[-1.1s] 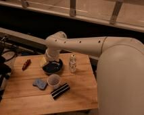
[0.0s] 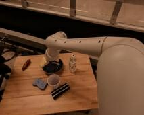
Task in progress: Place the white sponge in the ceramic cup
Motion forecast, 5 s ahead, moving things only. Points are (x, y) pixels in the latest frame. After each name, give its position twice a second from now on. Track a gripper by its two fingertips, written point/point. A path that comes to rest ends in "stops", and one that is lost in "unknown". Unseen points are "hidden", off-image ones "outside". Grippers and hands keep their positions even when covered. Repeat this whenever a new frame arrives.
robot's right gripper: (42, 67)/(56, 61) (42, 67)/(56, 61) (40, 69)/(54, 63) (38, 72)/(52, 65) (36, 77)/(49, 68) (34, 81)/(47, 71) (33, 83)/(46, 73) (33, 85)/(45, 74) (32, 86)/(44, 76) (32, 87)/(44, 77) (32, 88)/(44, 78)

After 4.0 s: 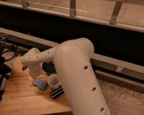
blue-grey sponge: (40, 84) (40, 84) (41, 83) (41, 82) (41, 82) (41, 81) (41, 81) (41, 80) (41, 80) stops
robot's right gripper: (32, 86)/(44, 76) (32, 87)/(44, 77) (32, 88)/(44, 78) (32, 89)/(43, 78) (31, 90)/(43, 79) (32, 90)/(41, 81) (35, 87)/(37, 85) (36, 84)/(37, 83) (35, 82)/(36, 81) (36, 79)/(37, 78) (38, 77)/(39, 76)

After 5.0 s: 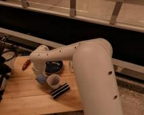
blue-grey sponge: (41, 79) (42, 77) (43, 76) (44, 75) (45, 74) (45, 73) (46, 71) (47, 70) (48, 69) (49, 68) (50, 67)
robot's right gripper: (38, 77)/(39, 76) (38, 77)/(39, 76) (36, 79)/(40, 76) (37, 78)/(38, 77) (38, 77)/(39, 76) (37, 70)/(37, 69) (36, 63)/(37, 63) (39, 65)/(40, 64) (40, 64)/(41, 63) (44, 64)/(45, 63) (45, 64)/(46, 63)

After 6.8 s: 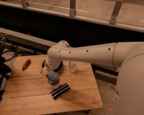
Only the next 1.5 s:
blue-grey sponge: (52, 76) (52, 77) (53, 78) (53, 79)
robot's right gripper: (45, 74)/(50, 70) (41, 78)/(53, 68) stops

